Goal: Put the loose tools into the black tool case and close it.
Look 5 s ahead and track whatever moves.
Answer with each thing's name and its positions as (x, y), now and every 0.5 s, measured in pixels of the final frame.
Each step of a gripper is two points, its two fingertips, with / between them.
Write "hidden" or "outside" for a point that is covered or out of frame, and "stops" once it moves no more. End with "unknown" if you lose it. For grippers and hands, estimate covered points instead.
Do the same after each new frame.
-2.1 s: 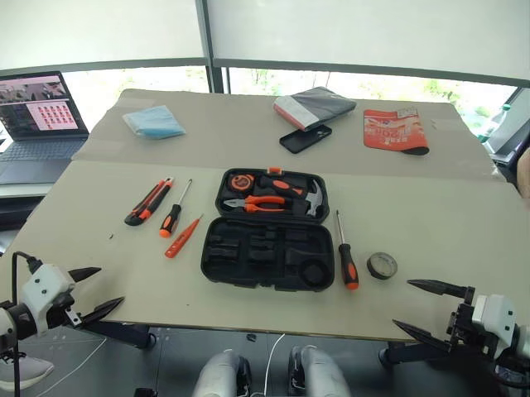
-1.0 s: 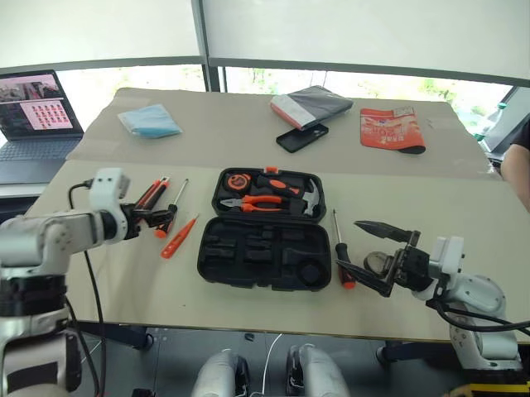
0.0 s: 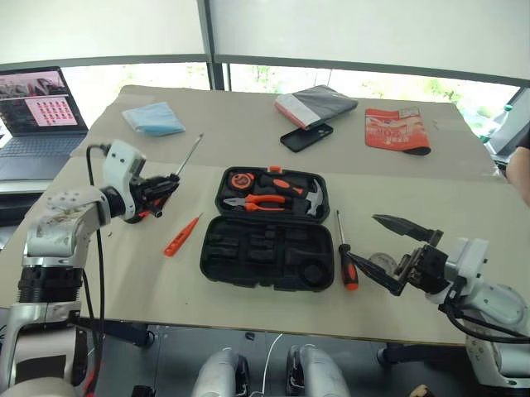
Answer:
black tool case: (267, 232) (268, 231) (270, 231) (276, 231) (279, 231) (276, 230) stops
black and orange screwdriver: (176, 173) (250, 227) (258, 228) (265, 228) (276, 228) (274, 227) (271, 227) (271, 229) (270, 230) (268, 230) (265, 231)
left gripper: (175, 176)/(180, 183) (234, 224)/(234, 231) (247, 225)/(247, 232) (254, 226)/(254, 232) (265, 225)/(265, 232) (263, 224)/(263, 231) (264, 224)/(264, 231) (269, 226)/(269, 232) (274, 227)/(274, 232) (244, 229)/(245, 250) (215, 231)/(217, 268)
right gripper: (372, 216)/(346, 252) (374, 206)/(349, 245) (363, 198)/(339, 238) (352, 197)/(327, 235) (347, 202)/(323, 239) (351, 208)/(327, 244) (363, 212)/(337, 246) (364, 212)/(338, 245) (364, 212)/(339, 245) (390, 243)/(362, 271) (415, 273)/(385, 297)

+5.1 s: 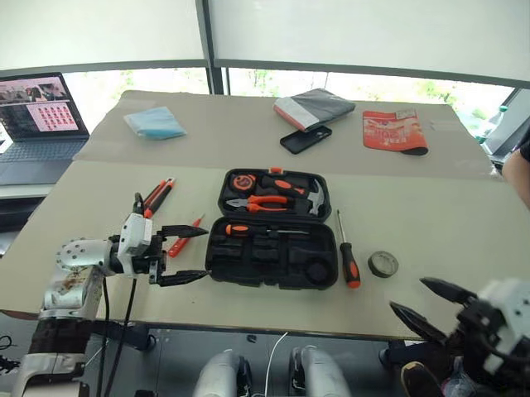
black tool case: (272, 231) (273, 231) (273, 231) (272, 231) (267, 230) (265, 230) (265, 230) (265, 230) (265, 230) (263, 230) (257, 230)
black and orange screwdriver: (265, 231) (265, 231) (265, 231) (264, 231) (261, 230) (258, 230) (258, 230) (258, 230) (258, 230) (256, 230) (249, 231)
black and orange screwdriver: (349, 252) (349, 252) (348, 252) (350, 251) (341, 229) (316, 203) (297, 219) (279, 234) (277, 239) (275, 240) (267, 241)
orange voltage tester pen: (185, 237) (185, 237) (185, 237) (185, 237) (183, 237) (180, 237) (180, 237) (180, 237) (180, 237) (178, 238) (171, 241)
orange and black utility knife: (152, 200) (152, 200) (152, 200) (152, 200) (149, 201) (146, 202) (146, 202) (146, 202) (146, 202) (144, 203) (137, 206)
left gripper: (209, 232)/(211, 271) (229, 231)/(231, 275) (232, 232)/(235, 276) (236, 229)/(240, 273) (236, 224)/(241, 267) (226, 220)/(233, 262) (216, 223)/(226, 264) (207, 226)/(218, 266) (203, 227)/(217, 264) (201, 225)/(217, 261) (194, 225)/(213, 261)
right gripper: (420, 280)/(389, 303) (377, 258)/(355, 277) (359, 262)/(346, 273) (357, 264)/(346, 272) (353, 241)/(344, 249) (334, 215)/(325, 226) (314, 222)/(309, 233) (295, 229)/(294, 239) (277, 230)/(278, 241) (260, 232)/(260, 236) (252, 233)/(252, 237)

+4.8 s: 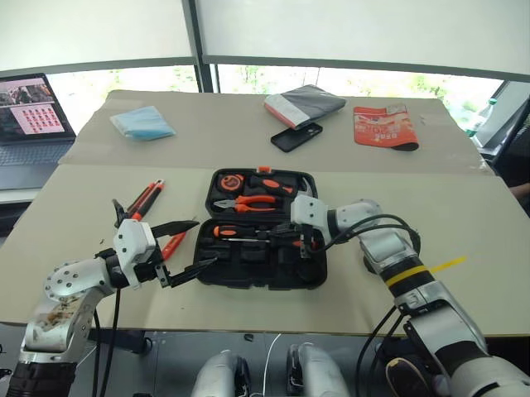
orange voltage tester pen: (176, 240) (176, 239) (182, 237) (180, 236) (181, 230) (231, 222) (239, 244) stops
orange and black utility knife: (141, 204) (141, 204) (148, 201) (149, 201) (152, 198) (152, 199) (149, 199) stops
roll of black tape: (378, 261) (378, 262) (384, 265) (385, 265) (388, 267) (388, 267) (385, 265) (385, 265) (385, 265) hidden (384, 264)
left gripper: (200, 222)/(218, 258) (142, 243)/(167, 267) (74, 266)/(108, 274) (154, 233)/(178, 247) (178, 229)/(184, 235) (218, 222)/(220, 233) (228, 241)/(231, 250) (233, 241)/(233, 251) (236, 239)/(235, 253) (242, 228)/(242, 234) (244, 241)/(244, 245)
right gripper: (256, 233)/(256, 237) (292, 227)/(287, 245) (348, 217)/(335, 256) (325, 200)/(312, 244) (324, 205)/(312, 248) (341, 217)/(329, 259) (340, 219)/(326, 260) (340, 219)/(325, 261) (335, 218)/(320, 258) (328, 216)/(313, 256) (329, 218)/(315, 257)

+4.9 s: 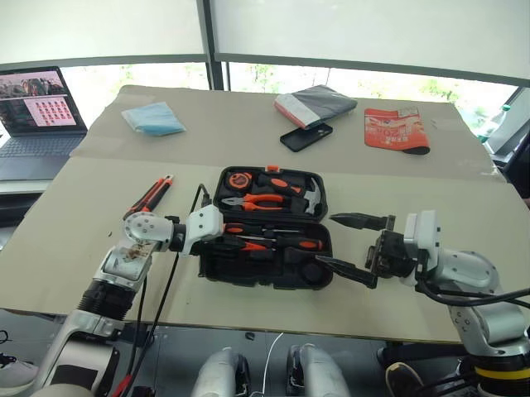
orange and black utility knife: (148, 199) (145, 200) (149, 199) (147, 200) (145, 201) (163, 212) (210, 239) (251, 265) (255, 268) (259, 272) (259, 272)
left gripper: (245, 242)/(245, 246) (240, 238)/(240, 242) (56, 273)/(95, 276) (95, 241)/(122, 245) (133, 210)/(148, 214) (166, 208)/(174, 213) (208, 235)/(210, 244) (246, 261)/(245, 273) (251, 258)/(251, 274) (256, 255)/(256, 275) (267, 257)/(265, 266)
right gripper: (329, 217)/(315, 256) (331, 222)/(317, 261) (338, 232)/(320, 269) (333, 224)/(314, 262) (328, 216)/(307, 254) (331, 220)/(311, 260) (343, 236)/(326, 278) (349, 251)/(335, 294) (346, 252)/(332, 295) (343, 253)/(328, 295) (342, 250)/(325, 290)

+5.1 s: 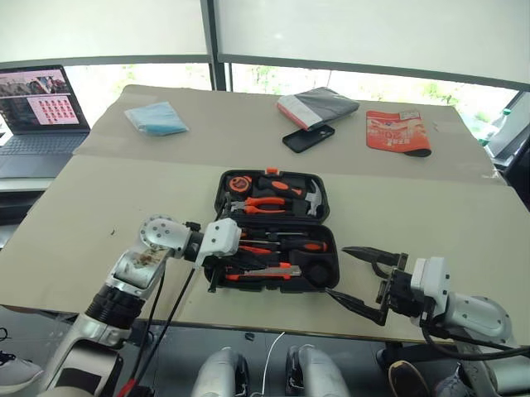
roll of black tape: (387, 265) (387, 265) (387, 265) (387, 265) (387, 265) (391, 268) (368, 267) (322, 267) (327, 275) (323, 275) (318, 275)
left gripper: (267, 262)/(267, 267) (266, 261)/(266, 266) (248, 252)/(247, 273) (230, 242)/(229, 280) (232, 228)/(229, 271) (246, 234)/(245, 279) (248, 238)/(248, 283) (244, 242)/(245, 288) (238, 242)/(239, 281) (227, 235)/(228, 258) (217, 227)/(217, 235)
right gripper: (341, 249)/(325, 289) (344, 248)/(327, 288) (400, 277)/(376, 310) (457, 305)/(426, 331) (435, 275)/(411, 306) (398, 264)/(381, 293) (364, 268)/(357, 279) (323, 271)/(318, 278) (330, 271)/(325, 278) (326, 251)/(324, 257) (322, 231)/(322, 236)

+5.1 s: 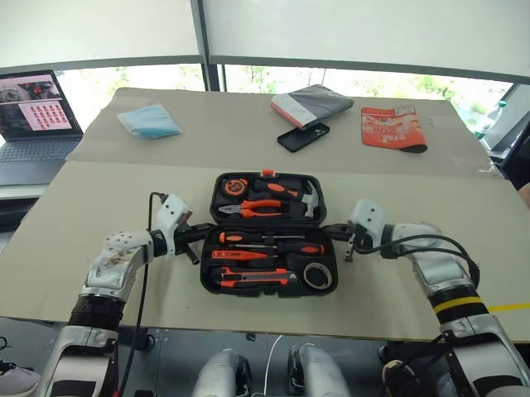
black tool case: (268, 235) (269, 243) (272, 250) (272, 252) (270, 247) (270, 245) (271, 257) (274, 262) (276, 260) (275, 246) (274, 236)
black and orange screwdriver: (261, 237) (261, 244) (263, 249) (264, 251) (262, 248) (262, 244) hidden hidden hidden hidden hidden
black and orange screwdriver: (279, 248) (280, 257) (283, 263) (284, 265) (282, 262) (282, 256) hidden hidden hidden hidden hidden
orange voltage tester pen: (243, 255) (242, 261) (244, 267) (244, 269) (243, 265) (243, 261) hidden hidden hidden hidden hidden
orange and black utility knife: (254, 277) (253, 285) (254, 291) (255, 294) (253, 290) (253, 284) hidden hidden hidden hidden hidden
roll of black tape: (317, 275) (317, 289) (319, 298) (320, 302) (319, 296) (318, 288) hidden hidden hidden hidden hidden
left gripper: (214, 226)/(214, 230) (221, 217)/(221, 221) (225, 206)/(225, 210) (233, 211)/(233, 215) (232, 210)/(232, 215) (220, 212)/(222, 219) (201, 228)/(208, 242) (197, 220)/(206, 236) (221, 207)/(220, 210) (216, 223)/(216, 227) (214, 210)/(214, 213)
right gripper: (321, 227)/(321, 232) (329, 225)/(329, 229) (337, 217)/(337, 220) (328, 220)/(328, 224) (323, 223)/(323, 227) (329, 221)/(328, 228) (343, 238)/(339, 251) (348, 267)/(343, 284) (332, 311)/(332, 313) (312, 270)/(312, 273) (325, 244)/(325, 246)

